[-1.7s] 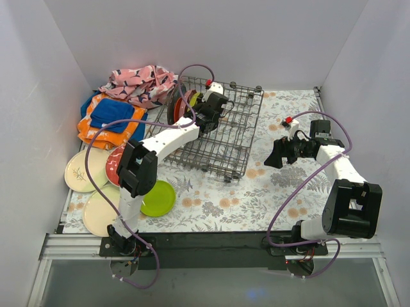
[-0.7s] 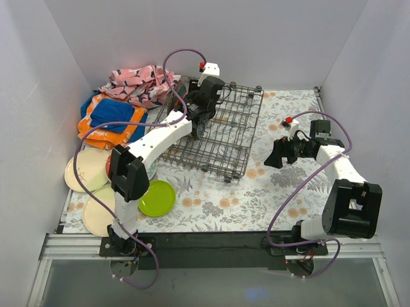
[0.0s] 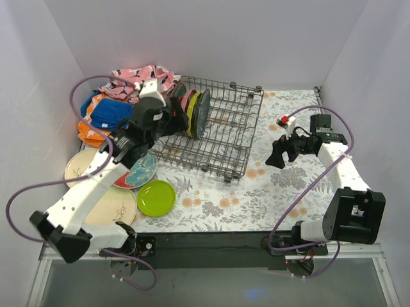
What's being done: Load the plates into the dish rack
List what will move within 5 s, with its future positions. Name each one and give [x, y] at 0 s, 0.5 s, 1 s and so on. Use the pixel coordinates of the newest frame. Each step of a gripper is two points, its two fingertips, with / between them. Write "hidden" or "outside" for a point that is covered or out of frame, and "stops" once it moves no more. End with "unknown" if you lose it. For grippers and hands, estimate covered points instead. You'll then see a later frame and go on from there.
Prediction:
lime green plate: [156, 198] [156, 198] [156, 198] [156, 198] [156, 198] [162, 196] [176, 198] [187, 195] [196, 197] [204, 197] [211, 193]
robot's left gripper: [167, 121]/[187, 117] [156, 175]/[171, 162] [153, 206]/[165, 192] [148, 220]/[162, 207] [153, 219]/[162, 209] [155, 216]/[159, 211] [161, 208]/[162, 207] [172, 203]/[173, 202] [180, 202]/[181, 201] [186, 200]/[187, 200] [192, 198]/[193, 198]
robot's right gripper: [265, 162]/[276, 150] [254, 160]/[262, 141] [242, 170]/[245, 149] [240, 173]/[241, 151] [240, 173]/[241, 151] [240, 175]/[242, 153] [239, 180]/[239, 158] [236, 188]/[234, 166] [236, 195]/[235, 174] [235, 199]/[236, 180] [230, 197]/[235, 184]

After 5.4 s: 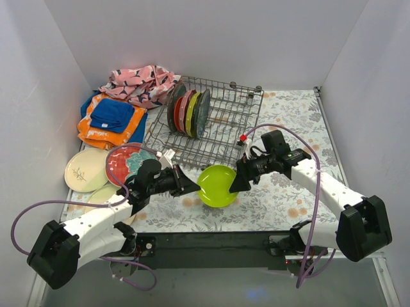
lime green plate: [218, 186] [221, 181] [220, 178] [218, 162] [214, 120] [220, 107] hidden hidden hidden hidden hidden
robot's left gripper: [199, 188]/[200, 187] [204, 184]/[207, 182] [208, 178]/[210, 177] [204, 164]/[205, 163] [200, 117]/[202, 117] [212, 107]/[215, 108] [208, 112]/[210, 112] [204, 108]/[206, 109] [204, 113]/[206, 114] [204, 117]/[206, 117] [201, 117]/[207, 119]
robot's right gripper: [229, 189]/[235, 182] [234, 178]/[234, 178] [234, 176]/[234, 176] [237, 163]/[244, 153] [258, 146]/[273, 134] [260, 149]/[276, 138] [262, 150]/[277, 140] stops

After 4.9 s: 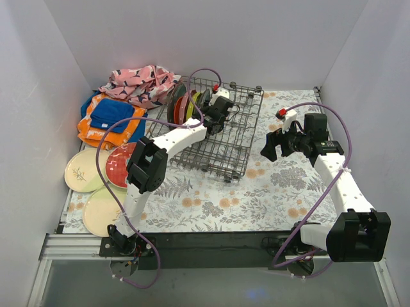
red and teal floral plate: [131, 165] [131, 165] [131, 165] [131, 165] [131, 165] [131, 165] [131, 165] [131, 165] [131, 165] [129, 169] [128, 173]
robot's left gripper: [202, 118]/[207, 119] [203, 109]/[211, 111] [202, 101]/[216, 102] [167, 135]/[183, 129] [147, 170]/[158, 155] [144, 188]/[149, 171] [141, 193]/[143, 175] [137, 188]/[138, 176] [134, 186]/[134, 182] [126, 185]/[126, 183] [123, 191]/[123, 189]
robot's right gripper: [261, 152]/[277, 142] [261, 152]/[277, 143] [259, 154]/[273, 143] [256, 161]/[266, 147] [247, 169]/[255, 153] [246, 171]/[253, 155] stops

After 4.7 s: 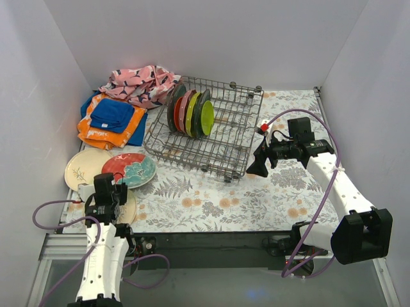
red and teal floral plate: [129, 171] [127, 175] [124, 168] [141, 157] [161, 145] [181, 138] [210, 147] [219, 147] [222, 147] stops
robot's left gripper: [124, 188]/[124, 186] [121, 191]/[121, 189] [116, 184]/[116, 182] [120, 177]/[121, 175] [142, 161]/[143, 159] [156, 150]/[156, 149] [188, 157]/[189, 156] [193, 155]/[197, 149] [200, 152]/[207, 146] [204, 155]/[210, 151] [206, 155]/[208, 154]
robot's right gripper: [246, 170]/[253, 154] [242, 174]/[247, 157] [234, 177]/[237, 159] [233, 173]/[235, 154] [226, 161]/[229, 147] [219, 148]/[226, 144] [225, 141]/[231, 142] [236, 141]/[236, 141] [239, 140]/[239, 140] stops

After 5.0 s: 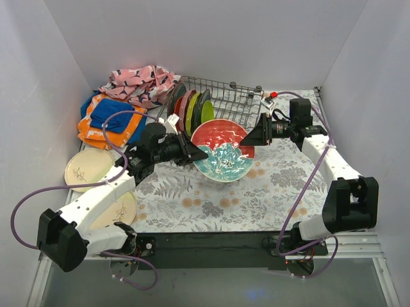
red and teal floral plate: [222, 150] [208, 140] [221, 109] [221, 108] [219, 110] [216, 113] [214, 116] stops
robot's left gripper: [205, 155]/[207, 154] [193, 149]/[196, 147] [206, 109]/[209, 109] [212, 104]/[215, 105] [207, 103]/[210, 104] [207, 104]/[210, 105] [207, 110]/[210, 111] [207, 109]/[215, 111] [207, 106]/[217, 108] [210, 108]/[217, 109] [205, 111]/[208, 111]
robot's right gripper: [240, 142]/[241, 142] [252, 137]/[259, 132] [262, 137]/[273, 130] [264, 139]/[275, 132] [264, 142]/[275, 136] [264, 143]/[275, 136] stops

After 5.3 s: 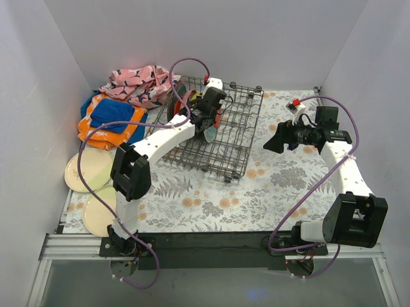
robot's left gripper: [204, 114]/[206, 115] [208, 117]/[212, 118] [213, 120]/[220, 123] [217, 117]/[223, 119] [213, 116]/[218, 118] [207, 116]/[210, 116] [207, 114]/[210, 115] [209, 112]/[211, 112] [210, 106]/[212, 107] [211, 104]/[213, 105] [211, 103]/[213, 104]

